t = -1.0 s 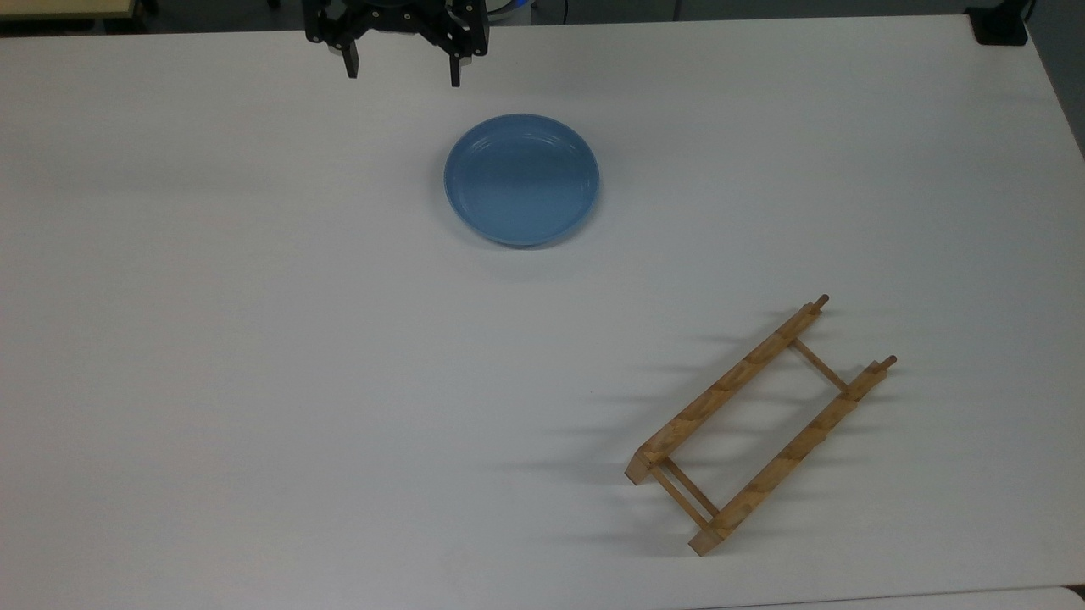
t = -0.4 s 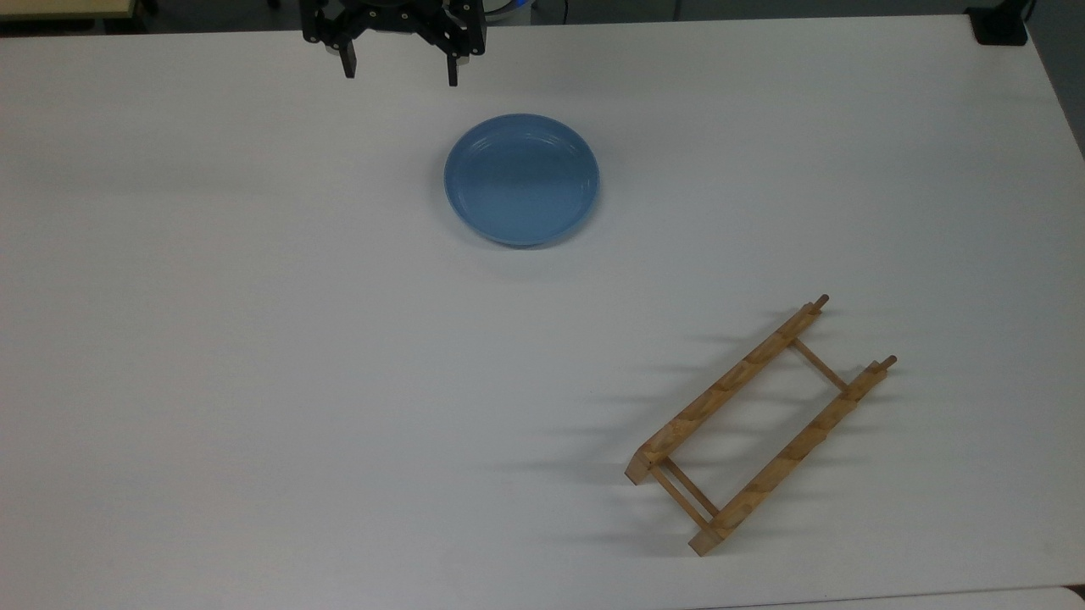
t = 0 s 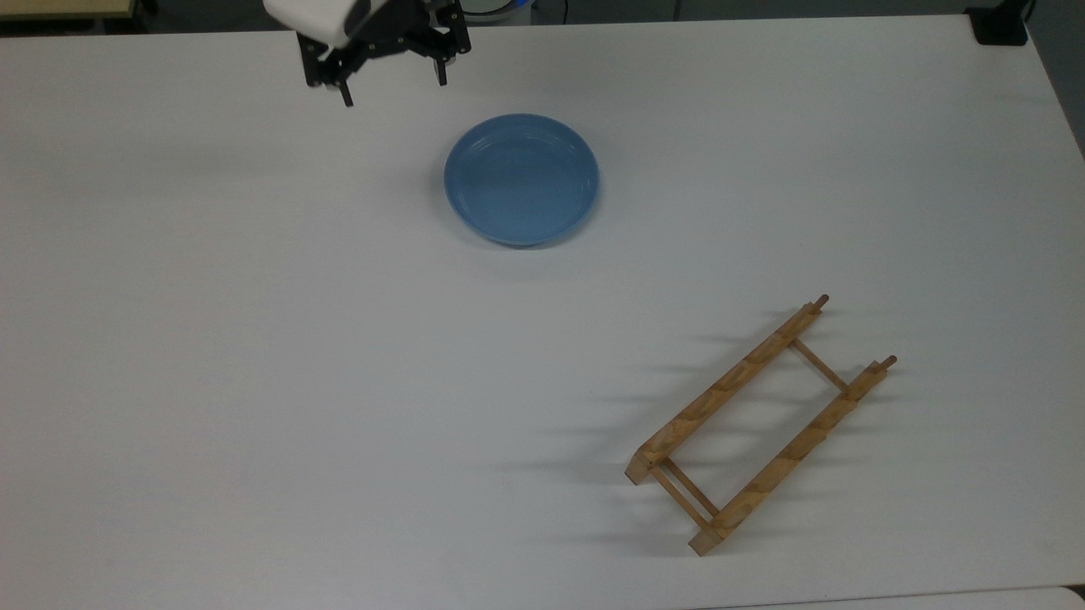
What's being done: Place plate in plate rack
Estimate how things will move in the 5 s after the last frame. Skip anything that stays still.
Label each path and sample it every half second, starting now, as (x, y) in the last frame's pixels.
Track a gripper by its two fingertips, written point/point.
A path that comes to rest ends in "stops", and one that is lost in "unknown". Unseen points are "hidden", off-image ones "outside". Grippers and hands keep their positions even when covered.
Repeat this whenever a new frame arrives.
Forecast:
blue plate: (522, 180) (522, 180) (522, 179) (517, 177) (517, 192) (568, 200) (679, 237) (780, 292) (800, 344) (794, 368) (792, 380)
black two-finger gripper: (349, 105)/(442, 85) (391, 171)/(455, 142) (414, 200)/(459, 182) (438, 203)/(454, 195) (443, 213)/(452, 209) (479, 201)/(490, 196) (573, 200)/(588, 194) (674, 229)/(689, 222) (702, 281)/(719, 274) (716, 305)/(733, 299) (704, 294)/(759, 314)

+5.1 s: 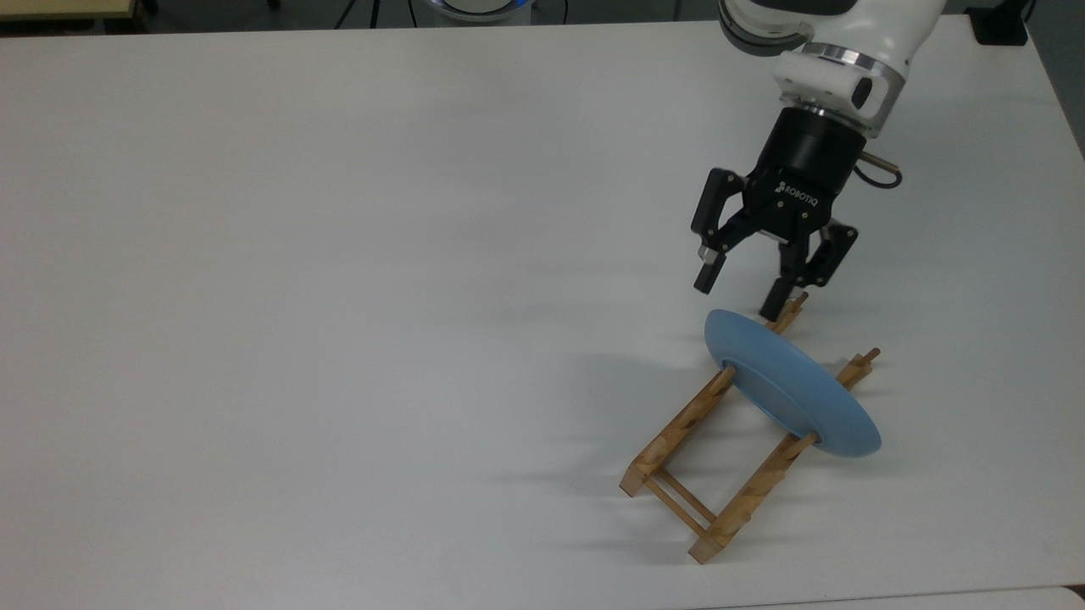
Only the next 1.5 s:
black two-finger gripper: (700, 290)/(766, 317) (694, 207)/(803, 239) (547, 139)/(657, 153) (420, 93)/(522, 106)

